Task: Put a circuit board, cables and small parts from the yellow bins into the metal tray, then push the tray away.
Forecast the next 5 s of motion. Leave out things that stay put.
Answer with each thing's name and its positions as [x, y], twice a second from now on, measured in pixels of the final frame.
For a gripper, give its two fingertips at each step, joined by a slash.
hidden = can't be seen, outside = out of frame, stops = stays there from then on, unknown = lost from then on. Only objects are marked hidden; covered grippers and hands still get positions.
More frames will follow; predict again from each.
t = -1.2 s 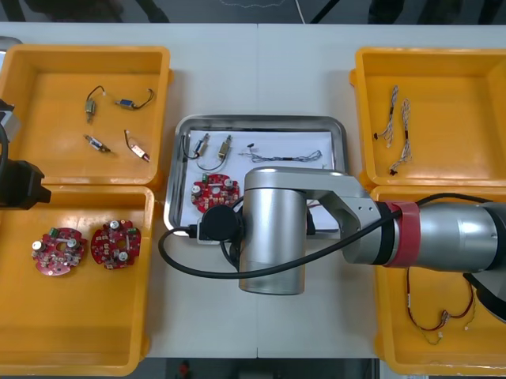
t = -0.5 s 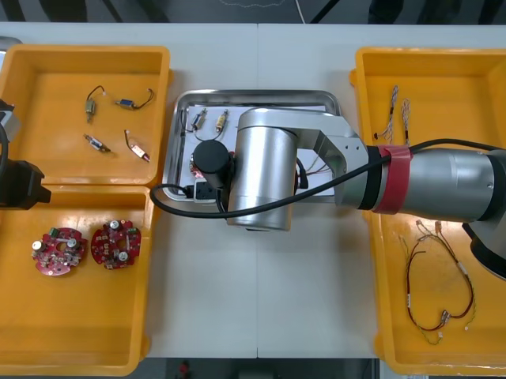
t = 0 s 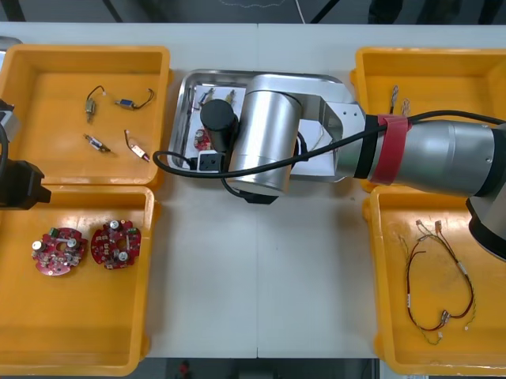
metal tray with parts: [259, 124] [259, 103] [261, 90] [264, 82] [265, 79] stops
robot's right gripper: [257, 180]/[258, 174] [260, 157]/[260, 151] [262, 142]/[262, 136] [263, 135]/[263, 129] [262, 136]/[263, 127] [262, 145]/[265, 122] [254, 150]/[261, 126] [269, 155]/[289, 137] [328, 180]/[354, 172] [408, 191]/[438, 193] [474, 204]/outside

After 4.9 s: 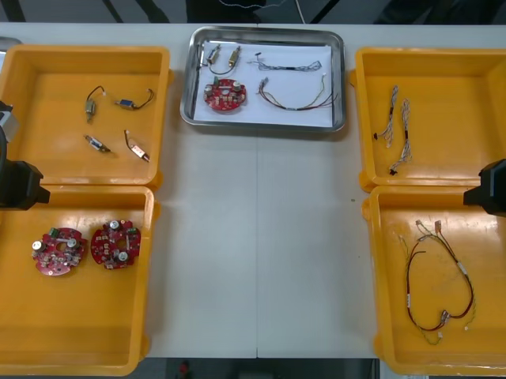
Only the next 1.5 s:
robot's right gripper: [467, 201]/[499, 208] [496, 217]/outside [491, 221]/outside [491, 221]/outside

